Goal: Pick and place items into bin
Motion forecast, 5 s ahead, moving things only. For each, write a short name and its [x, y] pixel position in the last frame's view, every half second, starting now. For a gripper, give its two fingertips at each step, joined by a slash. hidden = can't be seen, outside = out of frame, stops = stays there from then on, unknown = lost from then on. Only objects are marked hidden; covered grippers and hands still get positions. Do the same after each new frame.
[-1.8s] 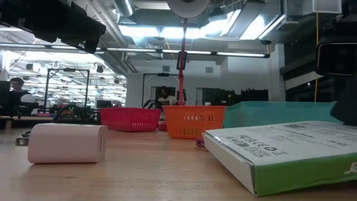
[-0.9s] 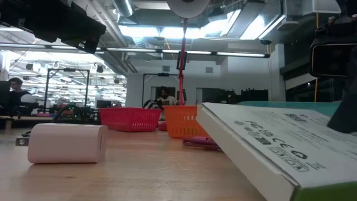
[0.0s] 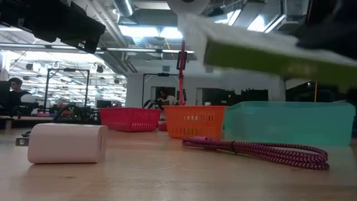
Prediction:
white and green box: [273, 52] [259, 3] [215, 21] [205, 26] [195, 32] [189, 36] [179, 38] [145, 43] [133, 58] [131, 76] [133, 84]
robot's left gripper: [102, 30]/[102, 30] [103, 30]/[101, 28] [116, 21]/[106, 5] [145, 33]/[142, 17] [166, 43]/[165, 28] [169, 43]/[169, 40] [159, 42]/[159, 39] [126, 43]/[125, 41] [118, 56]/[118, 55] [117, 74]/[117, 73] [122, 78]/[122, 77]
robot's right gripper: [301, 63]/[300, 66] [277, 5]/[276, 9] [246, 25]/[246, 27] [223, 36]/[223, 38] [220, 37]/[220, 39] [220, 38]/[220, 40] [222, 26]/[223, 36] [225, 25]/[225, 28] [223, 37]/[223, 37] [229, 50]/[229, 50] [227, 54]/[227, 54]

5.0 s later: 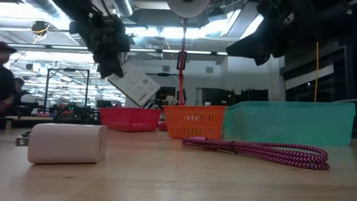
white and green box: [133, 84] [125, 99] [127, 102] [129, 102] [130, 102] hidden hidden hidden hidden hidden hidden
robot's left gripper: [122, 78]/[122, 77] [113, 93]/[113, 91] [115, 95]/[115, 93] [120, 86]/[120, 84] [119, 90]/[119, 87] [116, 108]/[117, 101] [128, 100]/[129, 93] [128, 83]/[128, 81] [118, 56]/[118, 56] [103, 59]/[103, 58] [89, 45]/[83, 40]
robot's right gripper: [227, 54]/[227, 54] [225, 55]/[225, 55] [220, 62]/[220, 62] [220, 66]/[220, 66] stops

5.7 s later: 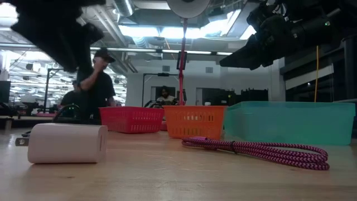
bundled black cable: [59, 128] [59, 128] [59, 128] [59, 128] [55, 128] [72, 97] [94, 59] [136, 51] [160, 45] [184, 39] [195, 36]
robot's left gripper: [89, 76]/[74, 74] [64, 111]/[45, 113] [60, 117]/[41, 119] [56, 134]/[36, 139] [46, 137]/[36, 139] [36, 129]/[34, 129] [83, 70]/[82, 70] [130, 64]/[129, 64] [156, 56]/[156, 56] [184, 51]/[184, 51] [196, 54]/[196, 53]
robot's right gripper: [220, 66]/[220, 66] [220, 66]/[220, 66] [220, 66]/[220, 66] [220, 66]/[220, 66] [220, 66]/[220, 66] [220, 66]/[220, 66] [220, 65]/[220, 65] [220, 65]/[220, 65] [218, 43]/[216, 47] [215, 31]/[213, 39] [202, 30]/[201, 36]

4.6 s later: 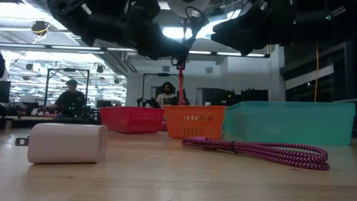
bundled black cable: [189, 38] [195, 36] [197, 31] [198, 26] [198, 28] [198, 31] [206, 38] [223, 47] [232, 67] [240, 90] [247, 111]
robot's left gripper: [187, 51]/[187, 51] [197, 55]/[197, 55] [199, 43]/[199, 43] [199, 43]/[199, 43] [198, 47]/[198, 46] [198, 47]/[198, 46] [175, 42]/[174, 40] [142, 48]/[142, 48] [132, 53]/[131, 53] stops
robot's right gripper: [213, 32]/[211, 39] [201, 32]/[200, 38] [199, 41]/[199, 47] [199, 34]/[198, 41] [197, 21]/[195, 29] [196, 29]/[196, 29] [202, 35]/[202, 35] [223, 44]/[223, 45] [245, 75]/[245, 75] [253, 94]/[254, 95] [261, 108]/[263, 108]

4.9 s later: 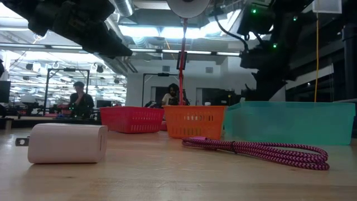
bundled black cable: [245, 109] [246, 118] [245, 123] stops
robot's left gripper: [131, 54]/[131, 54] [130, 56]/[130, 56] [130, 56]/[130, 56] [130, 56]/[130, 56] [121, 47]/[120, 47] [108, 47]/[108, 47] [80, 44]/[80, 44] [74, 25]/[73, 25] [98, 43]/[87, 33] [99, 55]/[79, 32] [85, 115]/[62, 108]
robot's right gripper: [258, 107]/[260, 107] [262, 109]/[265, 109] [259, 98]/[264, 100] [253, 72]/[253, 72] [250, 59]/[250, 59] [251, 69]/[251, 69] [249, 67]/[249, 67] [249, 66]/[249, 67] [253, 82]/[253, 82] [249, 75]/[249, 76] [249, 75]/[249, 75]

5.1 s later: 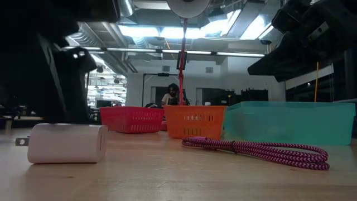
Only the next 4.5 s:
pale pink wall charger: [67, 143] [67, 143] [69, 112] [71, 80] [73, 39] [85, 7] [98, 6] [119, 15] [142, 24] [156, 30]
robot's left gripper: [83, 126]/[60, 123] [80, 138]/[58, 139] [79, 151]/[49, 162] [75, 148]/[40, 158] [83, 61]/[48, 47] [93, 30]/[64, 14] [105, 28]/[73, 8] [115, 18]/outside [150, 47]/[143, 39] [164, 48]/[161, 41]
robot's right gripper: [249, 75]/[248, 75] [248, 74]/[248, 74] [248, 74]/[248, 74] [248, 73]/[248, 74] [248, 73]/[248, 73] [248, 73]/[248, 73] [248, 73]/[248, 73] [248, 72]/[248, 72] [246, 65]/[246, 66] [242, 54]/[242, 54]

